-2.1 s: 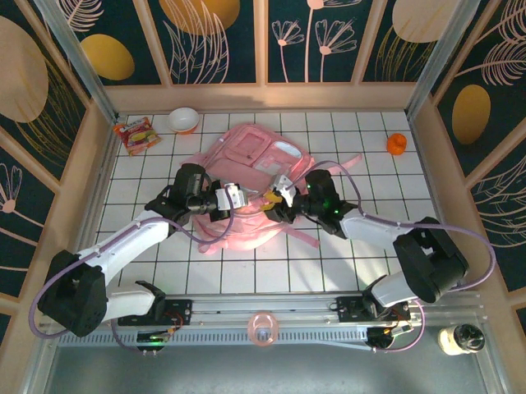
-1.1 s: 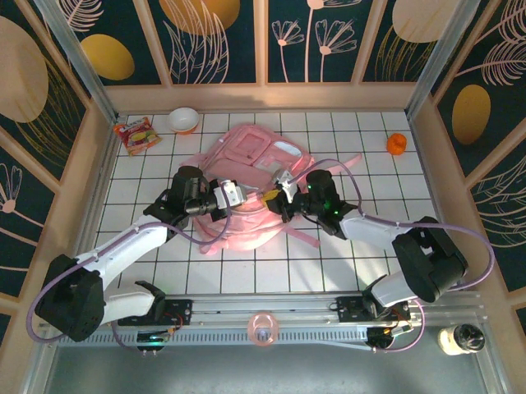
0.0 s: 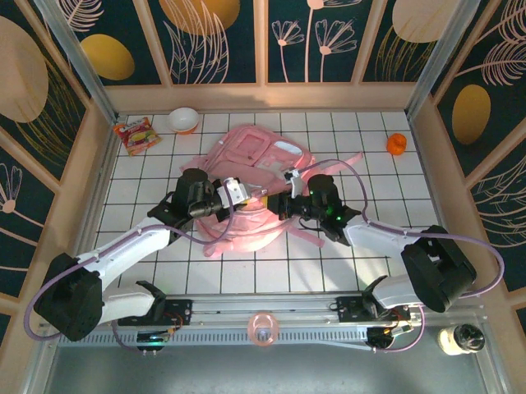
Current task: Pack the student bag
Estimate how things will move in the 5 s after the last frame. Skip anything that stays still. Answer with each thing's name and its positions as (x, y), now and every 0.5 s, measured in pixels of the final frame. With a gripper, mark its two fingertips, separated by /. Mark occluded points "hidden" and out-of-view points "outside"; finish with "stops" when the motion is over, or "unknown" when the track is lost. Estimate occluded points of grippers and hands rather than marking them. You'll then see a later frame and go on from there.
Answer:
robot's left gripper: (246, 192)/(248, 196) (235, 186)/(245, 195) (238, 213)/(245, 211) (246, 219)/(252, 215) (253, 219)/(257, 214) (255, 221)/(259, 217) (250, 225)/(254, 222) (239, 217)/(248, 212) (214, 205)/(223, 197) (203, 210)/(213, 201) (210, 219)/(210, 219)
robot's right gripper: (263, 200)/(263, 200) (261, 206)/(261, 206) (256, 213)/(256, 213) (254, 216)/(254, 216) (253, 217)/(253, 217) (257, 220)/(260, 222) (268, 214)/(271, 215) (253, 221)/(262, 219) (251, 223)/(255, 221) (250, 222)/(250, 222) (249, 223)/(249, 223)

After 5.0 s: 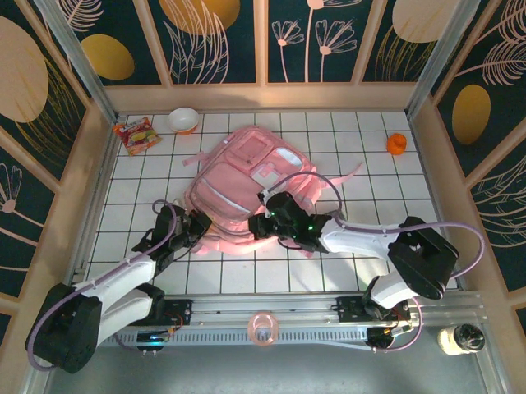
robot's left gripper: (210, 219)/(210, 219) (212, 219)/(212, 219) (206, 207)/(214, 202) (198, 189)/(209, 202) (203, 216)/(206, 227) (209, 220)/(211, 228) (219, 223)/(220, 229) (219, 221)/(220, 225) (219, 219)/(220, 223) (220, 219)/(220, 219) (220, 212)/(220, 212)
robot's right gripper: (249, 223)/(249, 223) (228, 228)/(228, 228) (227, 221)/(227, 221) (227, 218)/(227, 218) (225, 216)/(225, 216) (224, 216)/(224, 216) (223, 214)/(223, 214) (222, 214)/(222, 214) (222, 214)/(222, 214) (222, 213)/(222, 213) (230, 208)/(235, 215)

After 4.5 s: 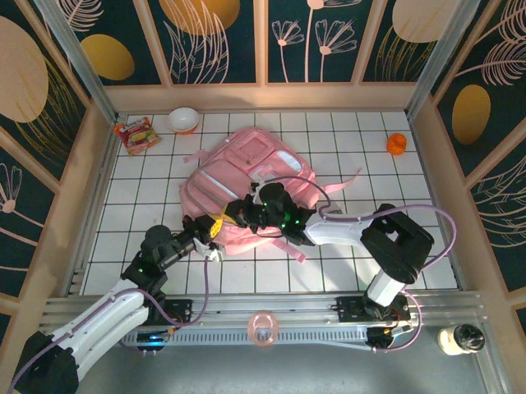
pink backpack: (247, 190) (249, 190) (252, 190) (255, 190) (265, 189) (265, 189) (265, 189) (265, 190) (263, 195) stops
robot's left gripper: (220, 219)/(220, 219) (220, 212)/(220, 212) (224, 216)/(224, 216) (217, 212)/(217, 212) (218, 199)/(220, 199) (234, 210)/(245, 215) (241, 216)/(255, 221) (246, 218)/(247, 218) (246, 220)/(246, 221) (247, 216)/(247, 216) (244, 214)/(245, 215)
robot's right gripper: (222, 213)/(222, 213) (230, 208)/(236, 214) (240, 211)/(247, 218) (256, 209)/(257, 209) (280, 201)/(291, 204) (279, 195)/(293, 191) (285, 195)/(299, 190) (277, 200)/(289, 193) (256, 218)/(264, 203) (255, 224)/(262, 207) (261, 213)/(261, 212)

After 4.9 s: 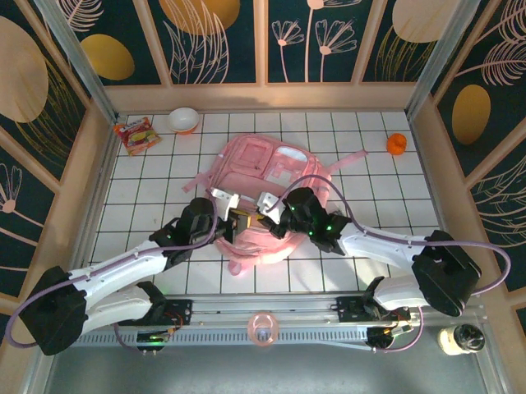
pink backpack: (264, 198) (268, 199) (271, 201) (274, 203) (275, 204) (272, 206) (265, 209) (259, 212) (252, 212) stops
robot's left gripper: (248, 216)/(248, 216) (229, 204)/(229, 204) (230, 207)/(230, 207) (226, 202)/(228, 203) (226, 196)/(226, 196) (212, 177)/(227, 189) (245, 187)/(250, 210) (245, 190)/(245, 191) (216, 190)/(218, 191) stops
robot's right gripper: (259, 213)/(259, 213) (277, 208)/(277, 207) (255, 214)/(261, 198) (259, 203)/(259, 202) (264, 204)/(264, 203) (266, 203)/(266, 201) (264, 206)/(264, 205) (265, 200)/(269, 188) (320, 179)/(336, 187) (334, 217)/(349, 231) (327, 217)/(343, 232)

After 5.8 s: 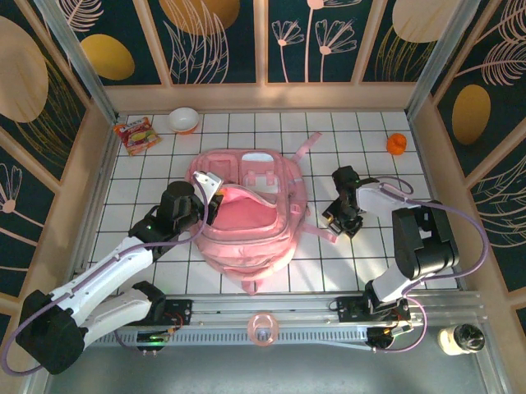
pink backpack: (248, 212) (249, 211) (249, 211) (250, 210) (252, 209) (251, 209) (251, 210) (251, 210) (252, 202) stops
small gray calculator: (338, 223) (325, 217) (287, 209) (256, 210) (243, 210) (242, 209) (244, 213) (244, 214) hidden hidden hidden
robot's left gripper: (217, 190)/(219, 191) (219, 191)/(220, 191) (223, 191)/(225, 191) (226, 190)/(227, 190) (229, 191)/(231, 192) (230, 193)/(231, 194) (234, 202)/(238, 208) (219, 192)/(233, 212) (211, 207)/(221, 227) (217, 211)/(224, 232) (226, 216)/(231, 235)
robot's right gripper: (330, 220)/(345, 232) (327, 216)/(340, 224) (282, 202)/(295, 206) (245, 220)/(258, 224) (240, 201)/(252, 214) (253, 206)/(264, 215) (253, 202)/(261, 212) (258, 204)/(263, 210) (274, 208)/(276, 209) stops

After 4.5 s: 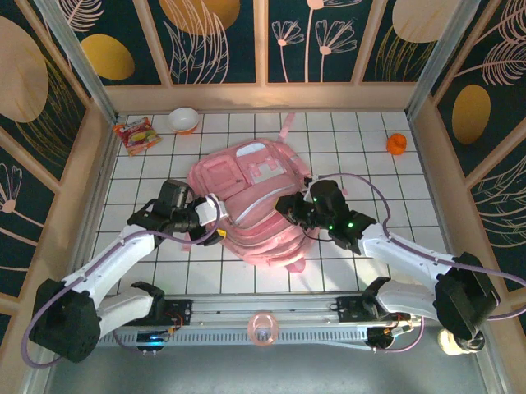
robot's left gripper: (216, 211)/(223, 232) (226, 216)/(230, 235) (228, 226)/(230, 235) (229, 225)/(230, 230) (236, 236)/(236, 236) (218, 208)/(233, 233) (221, 209)/(232, 232) (231, 218)/(233, 225) (232, 227)/(234, 232) (232, 222)/(236, 230) (237, 229)/(237, 229)
robot's right gripper: (274, 205)/(275, 206) (274, 205)/(275, 206) (274, 205)/(275, 205) (274, 204)/(275, 205) (272, 202)/(272, 202) (272, 201)/(273, 201) (270, 192)/(270, 193) stops

